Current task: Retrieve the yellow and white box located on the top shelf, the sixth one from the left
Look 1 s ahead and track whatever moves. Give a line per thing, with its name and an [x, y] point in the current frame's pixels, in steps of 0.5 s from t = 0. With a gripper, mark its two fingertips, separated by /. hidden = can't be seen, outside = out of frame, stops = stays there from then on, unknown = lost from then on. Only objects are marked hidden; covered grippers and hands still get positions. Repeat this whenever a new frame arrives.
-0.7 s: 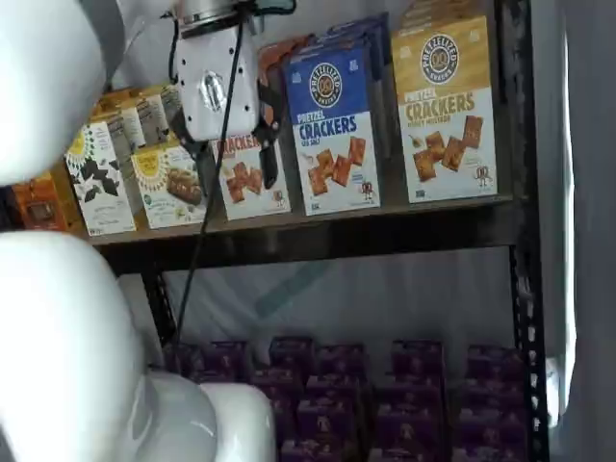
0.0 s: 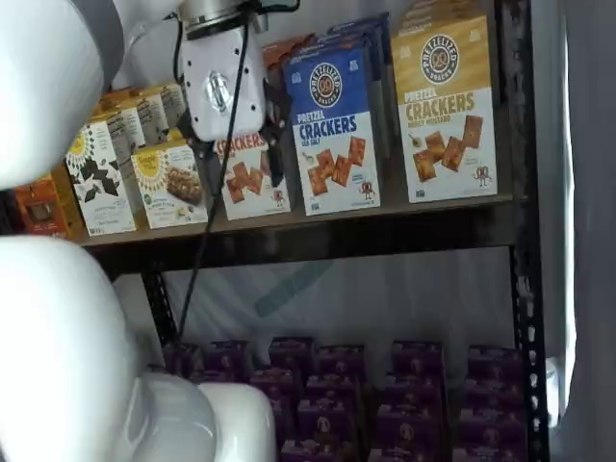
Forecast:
white gripper with black fingers: [214, 196]/[275, 187] [259, 189]/[320, 173] [306, 171]/[367, 152]

